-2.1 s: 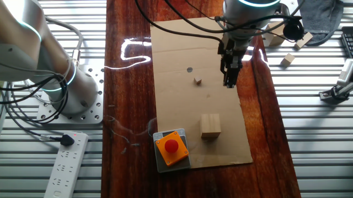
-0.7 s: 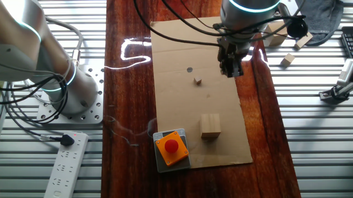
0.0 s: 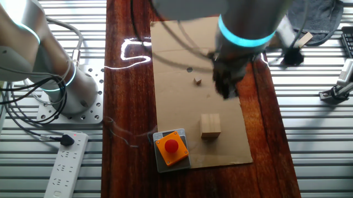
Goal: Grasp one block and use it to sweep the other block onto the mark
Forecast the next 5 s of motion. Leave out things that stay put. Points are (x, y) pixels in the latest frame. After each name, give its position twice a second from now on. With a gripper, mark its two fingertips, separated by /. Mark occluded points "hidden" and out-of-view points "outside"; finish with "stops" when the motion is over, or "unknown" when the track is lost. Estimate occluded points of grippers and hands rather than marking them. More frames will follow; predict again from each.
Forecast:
gripper: (219, 93)/(219, 93) (212, 112)/(212, 112) (213, 120)/(213, 120) stops

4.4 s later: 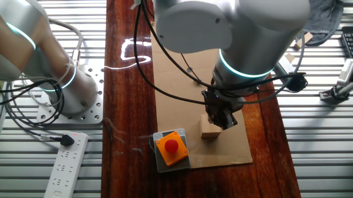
gripper: (212, 121)/(212, 121) (213, 121)/(213, 121) (211, 127)/(211, 127) (210, 138)/(210, 138) (209, 143)/(209, 143) (209, 140)/(209, 140) (209, 139)/(209, 139) (210, 132)/(210, 132) stops

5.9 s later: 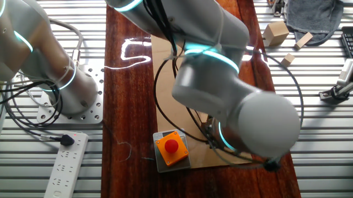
large wooden block: (210, 125) (210, 125) hidden hidden hidden hidden (207, 101) (205, 94) (204, 89) stops
gripper: (209, 129)/(209, 129) (209, 129)/(209, 129) (210, 129)/(210, 129) (209, 128)/(209, 128) (210, 121)/(210, 121) (208, 109)/(208, 109) (205, 98)/(205, 98) (204, 94)/(204, 94) stops

